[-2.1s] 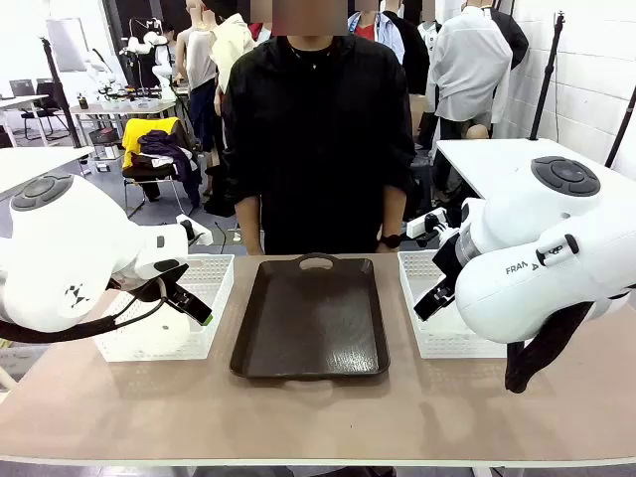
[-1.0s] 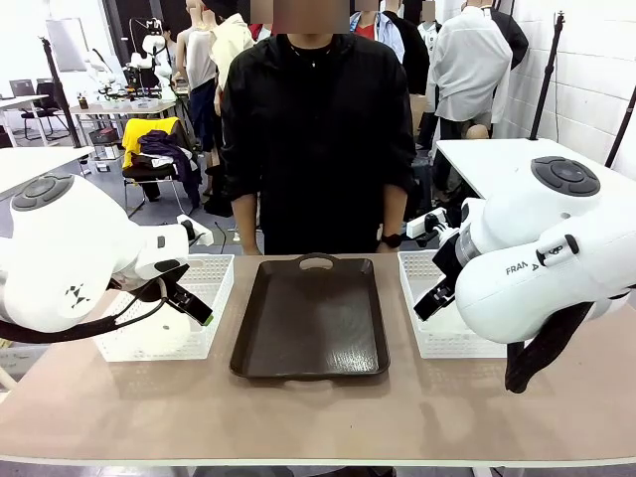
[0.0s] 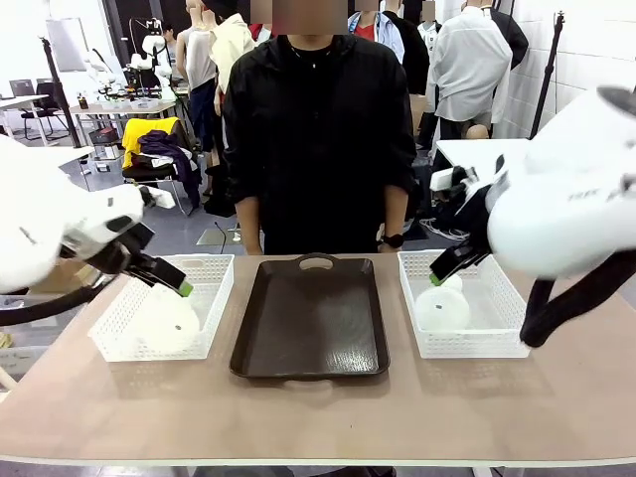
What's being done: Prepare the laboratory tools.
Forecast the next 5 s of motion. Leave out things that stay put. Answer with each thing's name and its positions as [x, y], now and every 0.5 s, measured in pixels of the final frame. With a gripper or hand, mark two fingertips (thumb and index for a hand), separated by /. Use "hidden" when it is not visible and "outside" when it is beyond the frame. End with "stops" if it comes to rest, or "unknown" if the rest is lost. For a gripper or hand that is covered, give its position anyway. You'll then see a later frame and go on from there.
hand on the right: outside outside outside outside outside [377, 190]/[379, 198] [375, 175]/[377, 181] [372, 149]/[376, 153] [392, 224]/[420, 229] [396, 231]/[419, 241] [392, 230]/[416, 241]
robot's left gripper: [189, 293]/[158, 281] [124, 269]/[107, 278] [83, 250]/[77, 269] [58, 249]/[55, 271] [66, 254]/[63, 277] [71, 253]/[68, 276] [74, 252]/[72, 281] stops
robot's right gripper: [470, 262]/[433, 281] [526, 236]/[496, 237] [541, 230]/[518, 221] [552, 238]/[534, 225] [554, 247]/[536, 235] [555, 254]/[537, 241] [564, 257]/[545, 242] [569, 262]/[550, 247] stops

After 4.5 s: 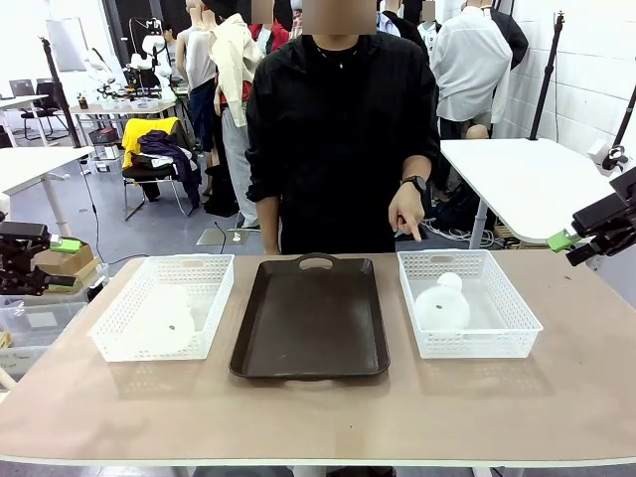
hand on the right: [396, 231]/[419, 241] [392, 230]/[416, 241] [388, 229]/[414, 241] [385, 229]/[411, 241] [383, 229]/[409, 241] stops
robot's right gripper: [569, 262]/[551, 247] [569, 262]/[551, 247] [563, 258]/[544, 242] [501, 226]/[466, 212] [490, 248]/[448, 241] [481, 277]/[439, 270] [481, 276]/[440, 269] [488, 266]/[444, 255] [476, 274]/[434, 263] [467, 274]/[428, 263] [468, 287]/[429, 277]

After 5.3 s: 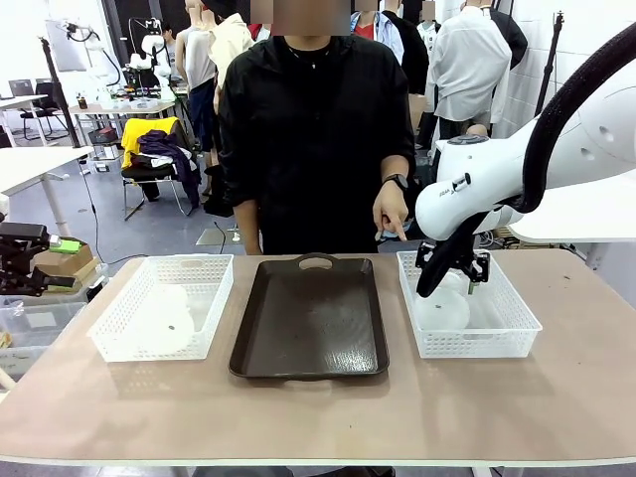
hand on the right: [381, 230]/[405, 241] [382, 230]/[406, 241] [382, 231]/[406, 241] [383, 231]/[407, 241] [383, 231]/[407, 241] [382, 231]/[407, 241] [382, 229]/[405, 239] [376, 230]/[390, 241] [358, 236]/[355, 252] [357, 234]/[354, 251] [352, 234]/[350, 251]
robot's right gripper: [470, 292]/[431, 282] [466, 297]/[428, 286] [461, 299]/[440, 293] [465, 298]/[444, 293] stops

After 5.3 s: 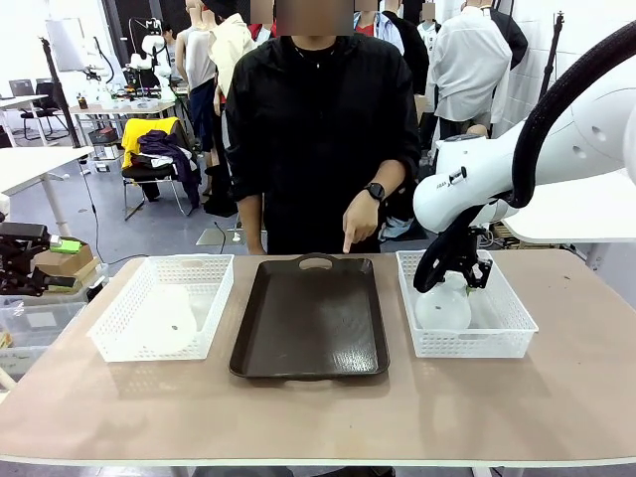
translucent conical flask with white cap: [444, 303] [446, 270] [408, 253] [344, 271] [308, 287] [299, 295] [299, 298] stops
hand on the right: [347, 236]/[346, 252] [347, 236]/[347, 252] [348, 236]/[348, 251] [348, 236]/[347, 251] [341, 218]/[334, 229] [332, 208]/[322, 216] stops
robot's right gripper: [466, 300]/[445, 295] [466, 262]/[444, 257] [426, 241]/[402, 237] [364, 255]/[341, 255] [320, 271]/[299, 272] [312, 285]/[291, 285] [313, 287]/[292, 286] [312, 287]/[292, 287] [312, 287]/[292, 287] [312, 284]/[291, 284] [315, 280]/[294, 280]

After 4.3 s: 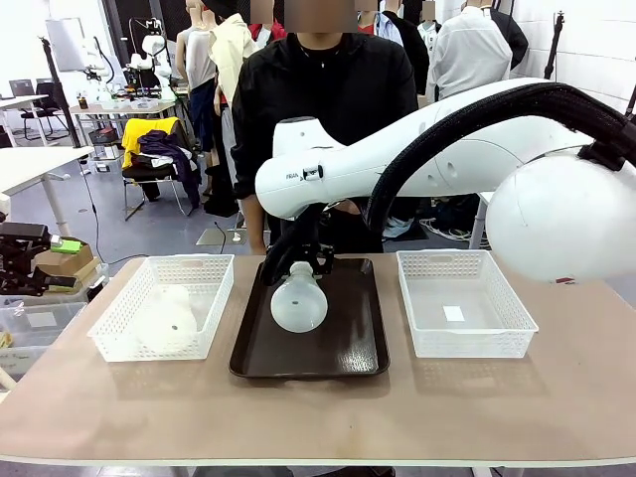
translucent conical flask with white cap: [299, 299] [302, 298] [306, 296] [308, 295] [308, 295] [308, 295] [308, 295] [308, 295] [307, 290] [304, 258] [295, 255]
hand on the right: [335, 210]/[325, 219] [335, 210]/[325, 218] [336, 210]/[326, 218] [337, 211]/[329, 220] [343, 220]/[345, 231] [347, 226]/[354, 237] outside outside outside outside outside
robot's right gripper: [312, 287]/[292, 287] [313, 277]/[292, 277] [316, 282]/[295, 283] [316, 281]/[295, 282] [316, 281]/[295, 282] [316, 281]/[295, 282] [316, 281]/[295, 282] [316, 281]/[295, 282] [312, 273]/[291, 274] [289, 238]/[270, 241] [269, 233]/[254, 235]

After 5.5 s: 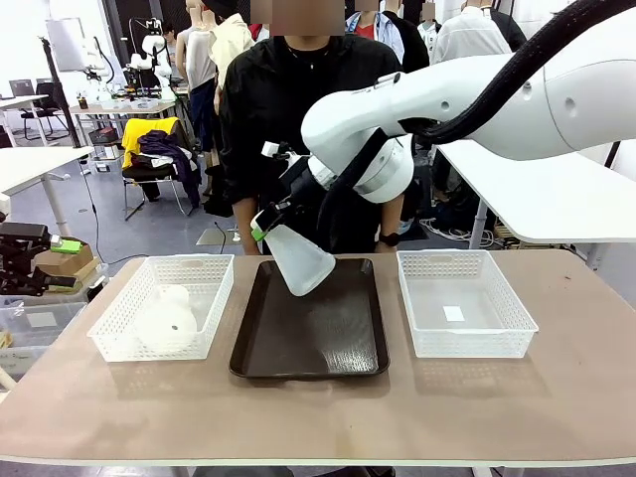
translucent conical flask with white cap: [296, 256] [293, 255] [291, 245] [306, 238] [304, 259] [305, 267] [308, 270] [302, 272] [304, 287] [305, 293] [307, 296]
robot's right gripper: [270, 233]/[257, 236] [265, 231]/[255, 234] [264, 215]/[260, 225] [290, 202]/[287, 210] [287, 226]/[284, 234] [293, 233]/[290, 240] [292, 235]/[290, 242] [293, 234]/[291, 242] [293, 235]/[291, 248] [291, 251]/[297, 264] [296, 262]/[306, 276]

